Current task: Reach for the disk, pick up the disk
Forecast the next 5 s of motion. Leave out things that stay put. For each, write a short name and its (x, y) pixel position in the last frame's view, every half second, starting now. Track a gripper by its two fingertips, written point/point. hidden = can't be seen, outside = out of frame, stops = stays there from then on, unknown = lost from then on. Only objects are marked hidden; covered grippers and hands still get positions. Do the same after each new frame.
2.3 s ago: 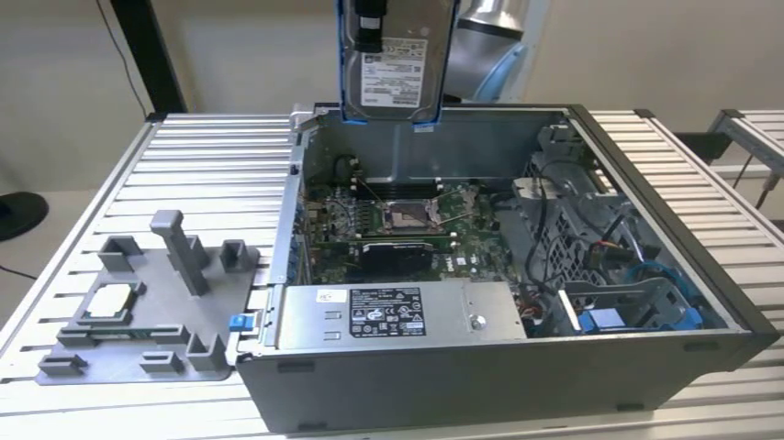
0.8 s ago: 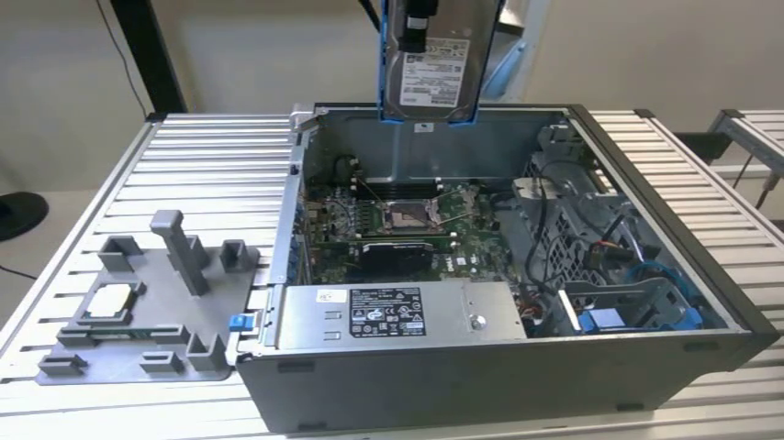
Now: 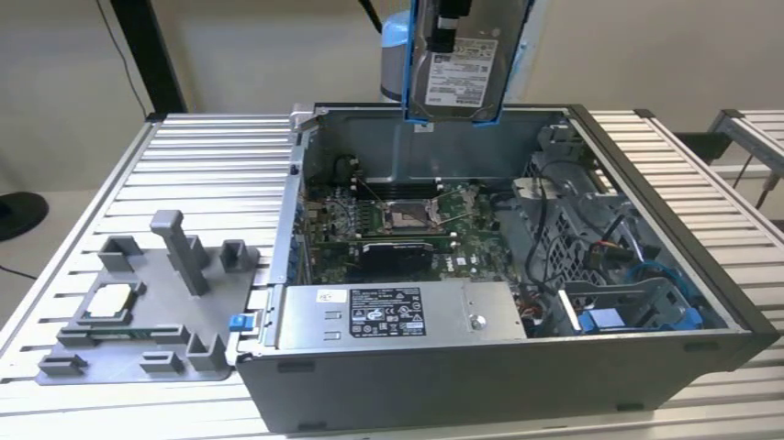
hard disk in blue caddy: (466, 49) (480, 49) (495, 49) (510, 49) (525, 49) (539, 49) (552, 49) (564, 49) (576, 49) (581, 49) (586, 49)
gripper: (453, 46)/(453, 46) (468, 46)/(468, 46) (483, 46)/(483, 46) (499, 46)/(499, 46) (514, 46)/(514, 46) (528, 46)/(528, 46) (542, 46)/(542, 46) (554, 46)/(554, 46) (566, 46)/(566, 46) (571, 46)/(571, 46) (574, 47)/(574, 47)

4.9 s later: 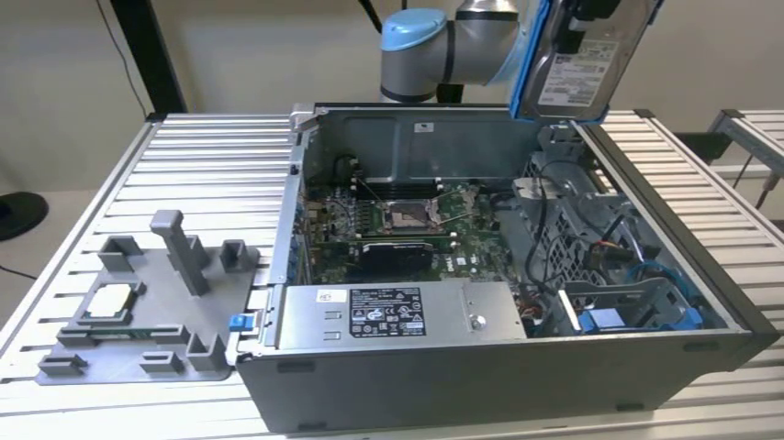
hard disk in blue caddy: (584, 49) (589, 51) (590, 52) (590, 54) (590, 54) (591, 55) (593, 56) (596, 58) (599, 61) (603, 64) (607, 68)
gripper: (573, 47)/(573, 47) (578, 49)/(578, 49) (578, 50)/(578, 50) (577, 52)/(577, 52) (577, 53)/(577, 53) (577, 53)/(577, 53) (579, 54)/(579, 54) (582, 58)/(582, 58) (585, 61)/(585, 61) (588, 64)/(588, 64) (592, 68)/(592, 68)

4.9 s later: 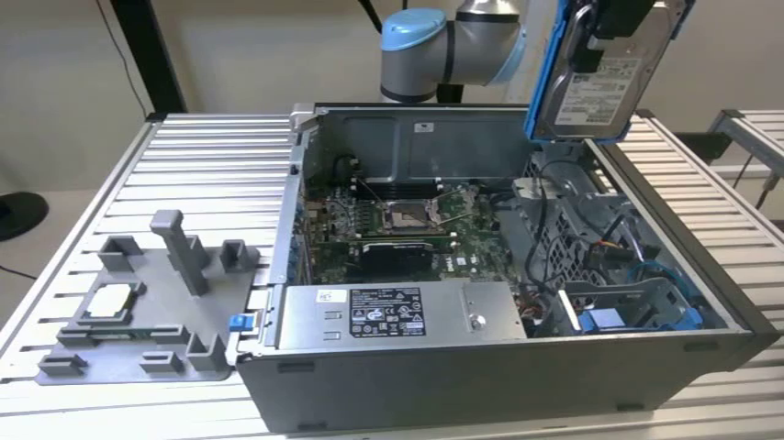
hard disk in blue caddy: (606, 67) (611, 72) (615, 76) (620, 79) (626, 84) (633, 89) (639, 94) (646, 102) (653, 110) (660, 118) (667, 125)
gripper: (591, 67)/(591, 67) (595, 71)/(595, 71) (599, 76)/(599, 76) (604, 80)/(604, 80) (609, 85)/(609, 85) (614, 91)/(614, 91) (620, 98)/(620, 98) (628, 106)/(628, 106) (636, 115)/(636, 115) (645, 126)/(645, 126) (652, 135)/(652, 135)

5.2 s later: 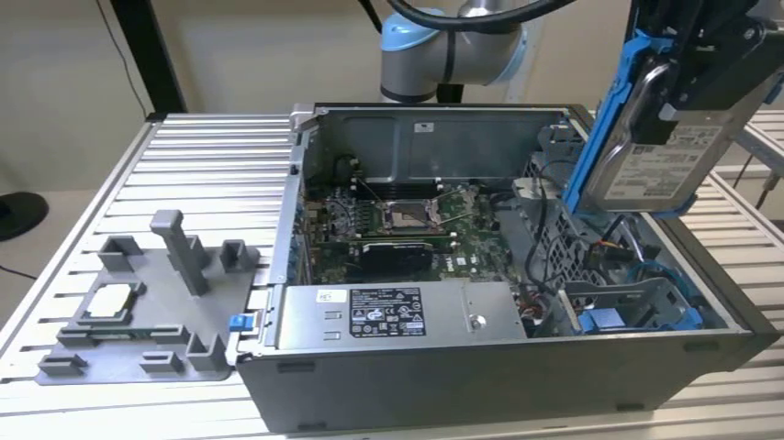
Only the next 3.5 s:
hard disk in blue caddy: (670, 128) (676, 137) (681, 145) (684, 152) (688, 158) (692, 167) (695, 173) (697, 174)
gripper: (654, 139)/(654, 139) (659, 148)/(659, 148) (664, 157)/(664, 157) (668, 164)/(668, 164) (673, 171)/(673, 171) (681, 182)/(681, 182) (687, 188)/(687, 188) (687, 189)/(687, 189)

